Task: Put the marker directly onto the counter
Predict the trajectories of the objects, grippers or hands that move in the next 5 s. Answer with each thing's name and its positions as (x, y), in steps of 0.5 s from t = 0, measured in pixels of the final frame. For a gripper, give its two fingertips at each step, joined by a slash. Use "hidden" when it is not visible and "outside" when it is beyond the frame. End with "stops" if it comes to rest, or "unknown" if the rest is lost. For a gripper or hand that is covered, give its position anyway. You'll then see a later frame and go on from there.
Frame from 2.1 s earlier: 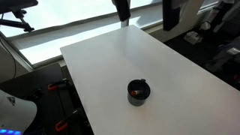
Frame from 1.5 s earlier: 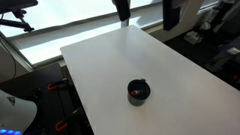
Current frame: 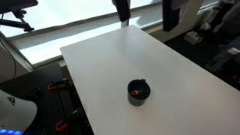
gripper: (171, 25)/(128, 19) (161, 38)/(127, 27) (159, 48)/(130, 34) (154, 56)/(129, 41) (153, 64)/(131, 49) (153, 65)/(131, 49) (154, 69)/(134, 53) (156, 71)/(138, 56) (155, 72)/(138, 57) (149, 83)/(134, 68) (149, 83)/(134, 68)

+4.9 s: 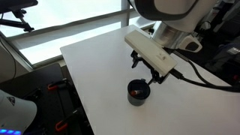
gripper: (149, 83)/(134, 68) (149, 84)/(134, 69) (148, 88)/(133, 72) (147, 92)/(134, 76) (147, 93)/(134, 78) (145, 94)/(132, 79) (141, 95)/(130, 81) (139, 95)/(131, 85) (138, 95)/(131, 86) (135, 91)/(135, 90) (138, 94)/(132, 86)

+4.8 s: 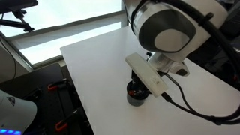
marker with orange cap: (135, 92) (135, 92) (135, 92) (135, 92) (135, 92) (135, 92) (134, 91) (134, 91) (136, 89) (142, 81) (148, 71)
dark grey mug: (138, 93) (138, 93) (138, 93) (138, 93) (138, 93) (137, 93) (137, 93) (137, 92) (138, 91) (140, 89) (141, 88)
gripper: (136, 92)/(133, 88) (140, 96)/(130, 83) (142, 98)/(130, 82) (141, 97)/(131, 84) (139, 96)/(131, 85) (139, 96)/(131, 86) (136, 95)/(132, 88) (135, 93)/(133, 90) (136, 92)/(134, 89) (144, 85)/(141, 81) (150, 77)/(147, 74)

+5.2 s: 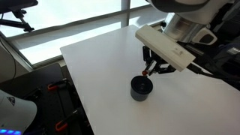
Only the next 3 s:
marker with orange cap: (149, 68) (144, 58) (135, 52) (129, 55) (125, 66) (121, 74) (120, 75)
gripper: (150, 74)/(147, 72) (144, 63)/(141, 61) (135, 57)/(132, 55) (129, 59)/(126, 58) (124, 70)/(121, 68) (118, 78)/(116, 76) (121, 79)/(116, 76)

